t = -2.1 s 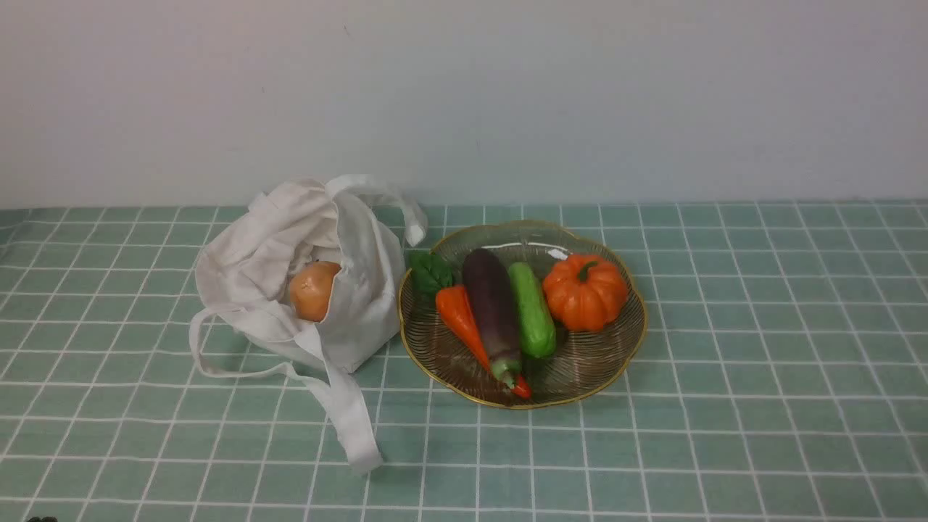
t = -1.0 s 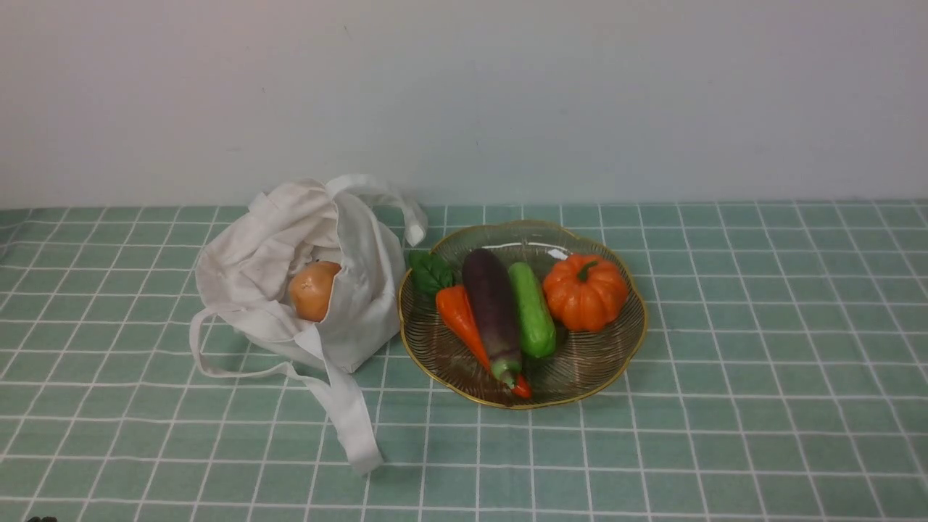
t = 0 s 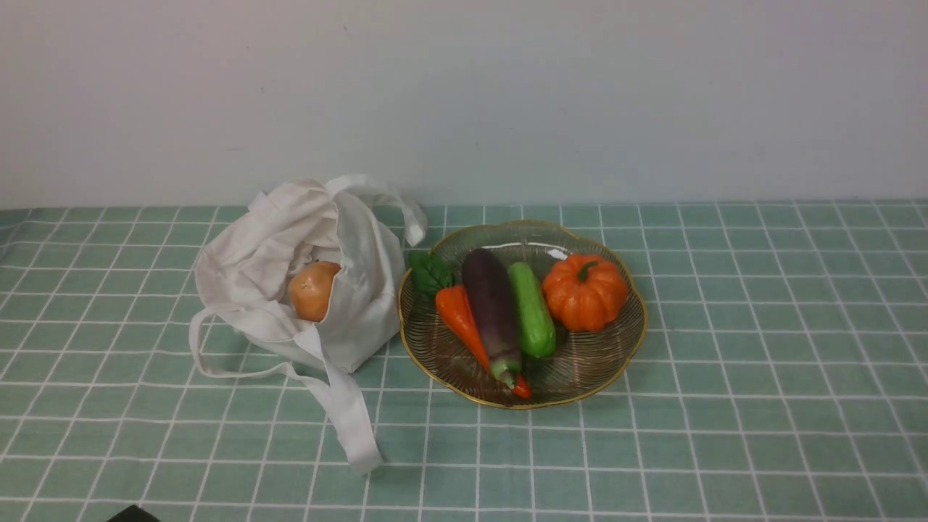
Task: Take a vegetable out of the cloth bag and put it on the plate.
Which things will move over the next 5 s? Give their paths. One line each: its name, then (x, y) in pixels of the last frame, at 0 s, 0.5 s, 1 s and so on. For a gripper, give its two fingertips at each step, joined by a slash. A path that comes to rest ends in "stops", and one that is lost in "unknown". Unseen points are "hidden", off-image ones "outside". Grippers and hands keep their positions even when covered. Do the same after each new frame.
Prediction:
brown potato: (316, 291) (316, 291) (315, 291) (314, 291) (272, 268) (203, 229) (304, 228) (488, 249) (540, 250) (544, 243) (548, 245)
robot's left gripper: outside (157, 444)/(157, 444) (204, 316)/(224, 311) (254, 273)/(307, 256) (293, 297)/(344, 284) (231, 267)/(279, 271) (230, 197)/(285, 193) (481, 238)/(529, 242) (514, 256)/(571, 269) (502, 178)/(555, 191) (288, 65)/(288, 65)

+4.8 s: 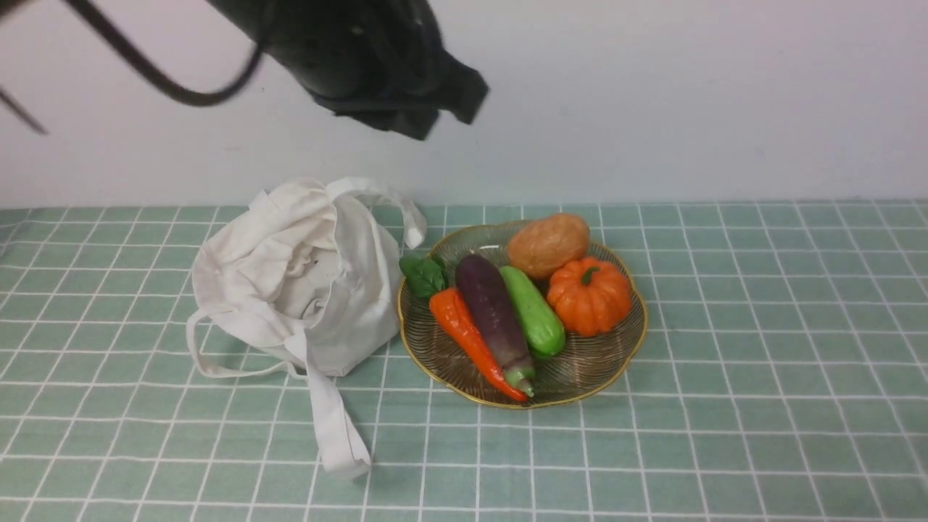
robot's left gripper: (417, 120)/(423, 122) (135, 271)/(135, 271) (211, 429)/(211, 429) (218, 519)/(218, 519) (166, 484)/(166, 484) outside outside outside stops

